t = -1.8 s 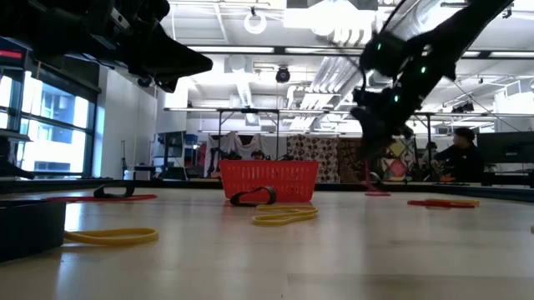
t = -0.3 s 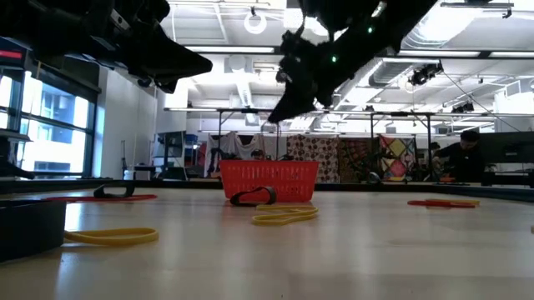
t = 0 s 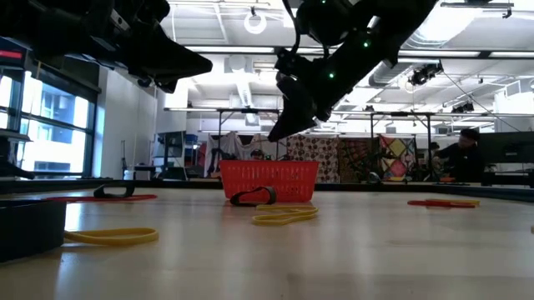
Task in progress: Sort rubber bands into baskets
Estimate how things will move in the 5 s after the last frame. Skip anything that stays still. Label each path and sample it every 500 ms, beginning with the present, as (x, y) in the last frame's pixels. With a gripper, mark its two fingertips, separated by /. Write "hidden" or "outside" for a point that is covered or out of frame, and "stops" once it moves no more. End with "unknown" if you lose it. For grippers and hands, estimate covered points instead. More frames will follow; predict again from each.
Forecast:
yellow rubber band: (285, 215) (285, 215) (285, 215) (285, 215) (285, 215) (309, 188) (392, 104) (519, 86) hidden hidden hidden
robot's left gripper: (212, 67)/(211, 67) (212, 67)/(212, 67) (210, 71)/(210, 71) (207, 74)/(207, 74) (199, 75)/(199, 75) (206, 95)/(206, 95) (211, 80)/(211, 80) (205, 74)/(205, 74) (206, 75)/(206, 75) stops
robot's right gripper: (269, 140)/(269, 140) (257, 117)/(265, 118) (284, 122)/(288, 128) (291, 194)/(298, 194) (295, 221)/(300, 219) (304, 173)/(304, 173) (382, 85)/(382, 85) outside outside outside outside

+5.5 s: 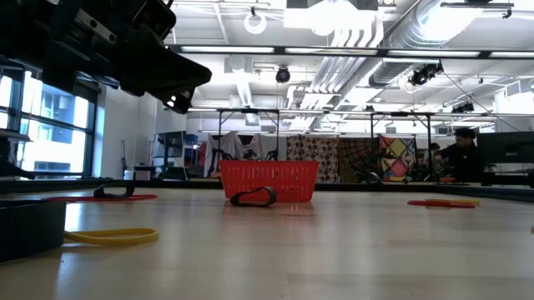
robot's left gripper: (209, 77)/(209, 76) (209, 76)/(209, 76) (206, 75)/(206, 75) (148, 74)/(148, 74) (123, 45)/(92, 30) (104, 153)/(58, 147) (81, 201)/(40, 196) (77, 197)/(61, 195) (78, 145)/(71, 143) (73, 180)/(23, 166) (74, 205)/(24, 191)
robot's right gripper: outside outside (513, 94)/(510, 94) (429, 131)/(428, 131) (441, 141)/(439, 140) stops

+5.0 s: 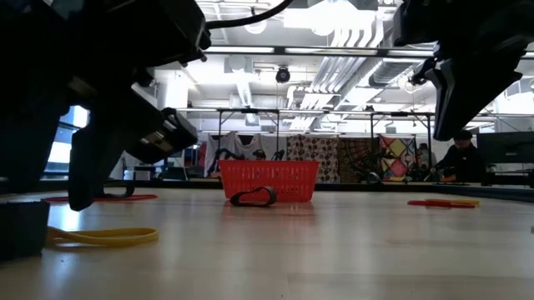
wide black rubber band: (22, 231) (22, 231) (23, 211) (41, 133) hidden hidden hidden hidden hidden hidden hidden
red rubber band: (441, 203) (441, 203) (441, 203) (441, 203) (441, 203) (441, 203) (441, 203) (441, 203) (441, 203) (436, 202) (425, 198)
robot's left gripper: (74, 205)/(24, 191) (60, 213)/(18, 203) (49, 231)/(28, 226) (70, 159)/(69, 158) outside outside outside outside outside outside outside
robot's right gripper: (441, 139)/(440, 139) (447, 138)/(446, 137) (449, 139)/(448, 138) (450, 139)/(449, 139) (428, 131)/(427, 131) (364, 98)/(364, 98) (350, 137)/(350, 137) (391, 127)/(390, 127) (415, 174)/(414, 174) (419, 206)/(418, 206) (400, 193)/(400, 193)

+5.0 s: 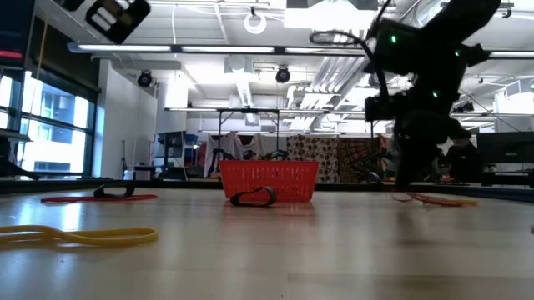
red rubber band: (425, 198) (372, 170) (299, 109) (275, 121) (276, 161) (278, 175) hidden hidden hidden hidden hidden
yellow rubber band: (451, 202) (430, 201) stops
robot's left gripper: outside outside (181, 41)/(181, 41) (182, 40)/(182, 40) (181, 41)/(181, 41) (180, 44)/(180, 44) (179, 46)/(179, 46) (184, 53)/(184, 53) (180, 54)/(180, 54) stops
robot's right gripper: (400, 193)/(400, 193) (343, 134)/(343, 134) (293, 69)/(293, 69) (273, 77)/(273, 77) (272, 131)/(272, 131) (278, 149)/(282, 148) (290, 126)/(291, 126) (328, 100)/(328, 100) (415, 120)/(415, 120) outside outside

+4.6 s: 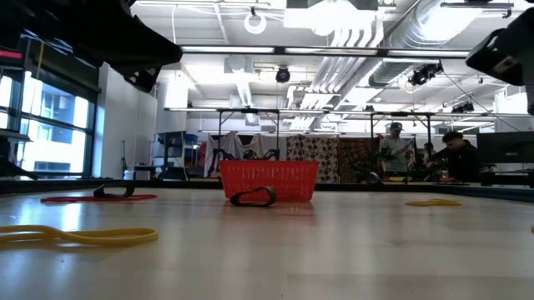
robot's left gripper: (180, 56)/(180, 56) (179, 57)/(179, 57) (179, 58)/(179, 58) (178, 61)/(178, 61) (177, 63)/(177, 63) (191, 68)/(191, 68) (216, 77)/(216, 77) (234, 103)/(234, 103) (257, 148)/(258, 149) (249, 186)/(251, 194) (255, 204)/(257, 213)
robot's right gripper: outside outside outside outside outside outside outside outside outside outside (523, 37)/(503, 41)

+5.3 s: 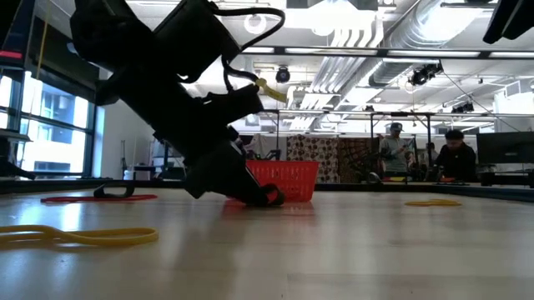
black rubber band: (264, 196) (254, 186) (217, 142) (83, 78) hidden hidden hidden hidden hidden hidden hidden
robot's left gripper: (258, 204)/(260, 210) (257, 208)/(257, 208) (226, 151)/(226, 151) (110, 72)/(110, 72) outside outside outside outside (105, 127)/(101, 125) (206, 117)/(206, 117) (237, 140)/(237, 140)
robot's right gripper: (507, 36)/(490, 40) (478, 50)/(474, 50) (435, 57)/(435, 57) (399, 61)/(399, 61) (348, 76)/(348, 76) (314, 125)/(314, 125) (328, 145)/(328, 145) (328, 144)/(328, 144) (328, 145)/(328, 145) (326, 140)/(326, 140) (329, 138)/(329, 138)

